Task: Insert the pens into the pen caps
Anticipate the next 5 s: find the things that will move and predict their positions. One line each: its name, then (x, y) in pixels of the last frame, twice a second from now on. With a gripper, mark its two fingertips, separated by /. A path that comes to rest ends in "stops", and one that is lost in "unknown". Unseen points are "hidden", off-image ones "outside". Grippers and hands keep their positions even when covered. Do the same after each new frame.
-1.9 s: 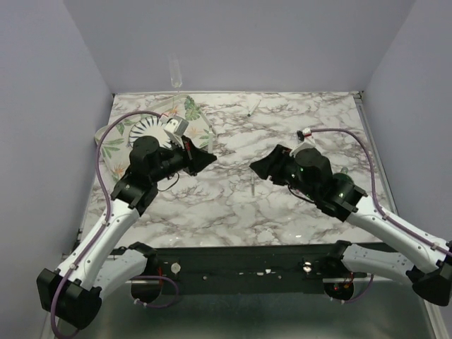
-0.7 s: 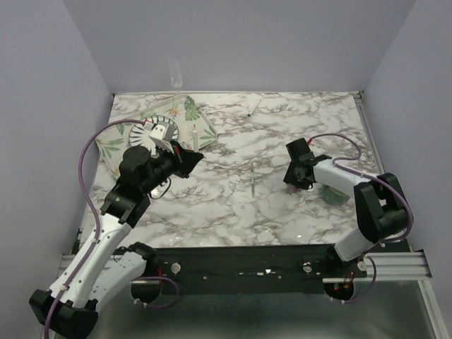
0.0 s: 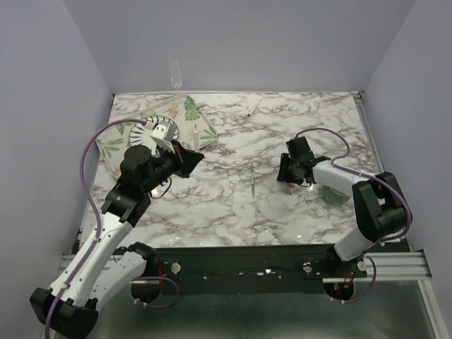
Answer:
white pen with pink tip: (196, 140) (196, 140) (197, 140) (197, 141) (197, 141) (196, 141) (203, 146) (219, 157) (218, 159) (186, 145) (143, 145)
pink pen cap: (291, 186) (290, 188) (291, 188) (292, 189) (293, 189) (293, 189) (289, 183) (260, 159) (232, 155) (212, 188) (211, 193)
robot's left gripper: (203, 154)/(203, 154) (203, 154)/(203, 154) (204, 155)/(204, 155) (203, 155)/(203, 155) (203, 155)/(203, 155) (203, 155)/(203, 155) (207, 158)/(207, 158) (228, 175)/(228, 175) (232, 180)/(232, 180) (194, 156)/(194, 156) (154, 152)/(154, 152)
robot's right gripper: (278, 178)/(287, 180) (279, 185)/(287, 186) (290, 182)/(298, 187) (292, 187)/(298, 192) (294, 187)/(298, 190) (295, 185)/(295, 185) (290, 182)/(290, 182) (269, 137)/(269, 137) (242, 134)/(242, 134) (231, 158)/(236, 158) (210, 185)/(217, 182)

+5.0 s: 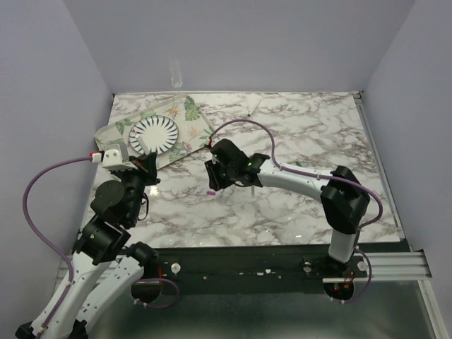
white pen with pink tip: (143, 145) (143, 145) (143, 145) (143, 145) (156, 147) (189, 149) (210, 154) (220, 160) stops
pink pen cap: (211, 193) hidden hidden hidden hidden (230, 148) (228, 141) (226, 127) (226, 132) (224, 136) (223, 137)
robot's left gripper: (154, 152)/(154, 152) (154, 153)/(154, 153) (155, 153)/(155, 153) (155, 152)/(155, 152) (158, 152)/(158, 152) (184, 154)/(184, 154) (223, 172)/(223, 172) stops
robot's right gripper: (210, 185)/(217, 182) (207, 189)/(212, 183) (207, 193)/(210, 190) (209, 194)/(211, 191) (210, 194)/(211, 193) (231, 177)/(232, 177) (228, 133)/(228, 133) (226, 127)/(226, 127) (224, 133)/(225, 133) (222, 138)/(222, 137) (223, 138)/(223, 138)

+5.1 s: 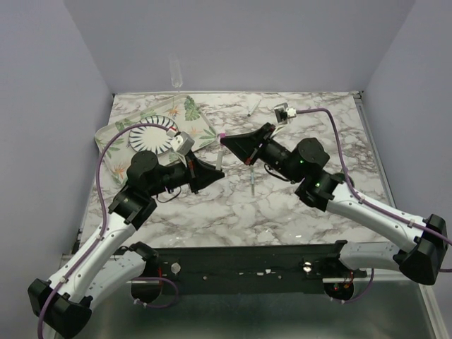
white pen with pink tip: (220, 158) (220, 160) (215, 153) (214, 161) (215, 163) (215, 163) (215, 163) (215, 165) (217, 168) (220, 171) (225, 170)
pink pen cap: (222, 137) (222, 144) (215, 139) (215, 148) hidden hidden hidden hidden hidden hidden hidden
robot's left gripper: (224, 172)/(224, 172) (223, 174)/(223, 174) (220, 167)/(220, 167) (220, 173)/(220, 173) (222, 176)/(222, 176) (222, 176)/(222, 176) (222, 176)/(222, 176) (222, 177)/(222, 177) (223, 181)/(223, 181) (225, 181)/(225, 181) (229, 180)/(229, 180)
robot's right gripper: (222, 139)/(222, 138) (222, 146)/(222, 146) (218, 161)/(230, 153) (212, 139)/(224, 124) (205, 151)/(211, 143) (203, 152)/(210, 143) (204, 149)/(211, 139) (206, 147)/(210, 143) (210, 153)/(210, 153) (214, 156)/(214, 156) (221, 156)/(221, 156)

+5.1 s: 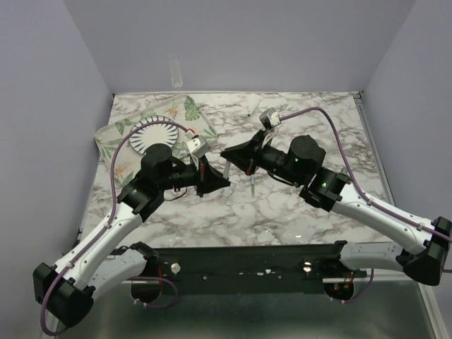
white pen with pink tip: (227, 169) (231, 167) (233, 166) (229, 159) (222, 145) (226, 159) (229, 174) (235, 184) (247, 187) stops
pink pen cap: hidden hidden hidden hidden (227, 132) (228, 148) (229, 163) (235, 172) (247, 174) stops
robot's left gripper: (230, 179)/(230, 179) (233, 175)/(233, 175) (233, 176)/(233, 176) (232, 175)/(232, 175) (223, 156)/(223, 156) (228, 163)/(228, 163) (234, 187)/(234, 187) (228, 193)/(234, 191) (213, 175)/(234, 170) (190, 170)/(213, 170) (187, 158)/(211, 161)
robot's right gripper: (222, 155)/(222, 155) (228, 154)/(228, 154) (227, 158)/(227, 158) (229, 159)/(229, 159) (240, 172)/(252, 161) (265, 172)/(281, 167) (272, 175)/(290, 171) (273, 178)/(290, 174) (263, 165)/(283, 166) (244, 123)/(259, 128) (250, 115)/(261, 121)

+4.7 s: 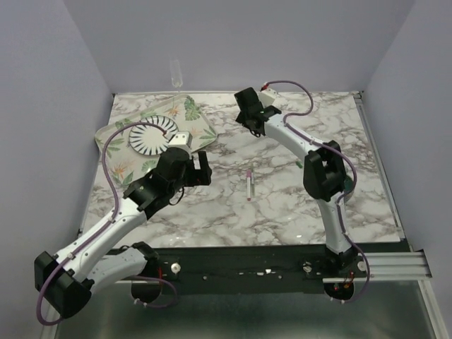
robot's left gripper: (187, 170)/(210, 171) (194, 141)/(218, 144) (195, 129)/(220, 133) (223, 89)/(242, 94) (235, 113)/(248, 115) (243, 110)/(253, 107) (244, 112)/(251, 106) (254, 115)/(260, 109) (249, 126)/(255, 121) (224, 103)/(232, 100) (210, 115)/(221, 115)
robot's right gripper: (244, 120)/(255, 126) (249, 107)/(260, 113) (249, 107)/(257, 113) (279, 101)/(291, 106) (285, 105)/(297, 110) (294, 101)/(306, 105) (295, 103)/(307, 107) (297, 104)/(310, 107) (288, 85)/(302, 88) (264, 95)/(276, 96) (258, 109)/(268, 113)

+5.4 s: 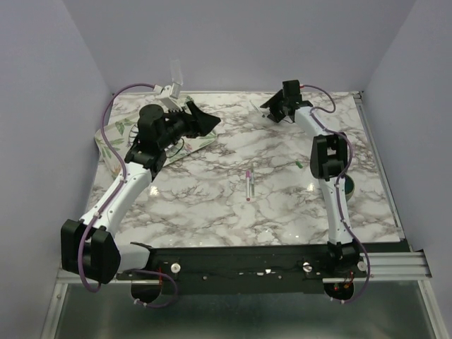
robot's left gripper: (207, 118)/(219, 118) (206, 114)/(218, 114) (204, 114)/(216, 113) (199, 115)/(213, 115) (185, 114)/(204, 111) (185, 133)/(205, 129) (186, 140)/(206, 137) (187, 140)/(206, 137) (189, 149)/(206, 143) (212, 160)/(226, 155) (198, 147)/(216, 144)
robot's right gripper: (260, 108)/(266, 117) (256, 108)/(259, 116) (254, 113)/(258, 118) (255, 113)/(258, 118) (260, 116)/(267, 121) (251, 176)/(256, 177) (249, 191)/(253, 191) (248, 196)/(251, 196) (247, 194)/(247, 194) (243, 183)/(244, 183) (252, 187)/(254, 187)

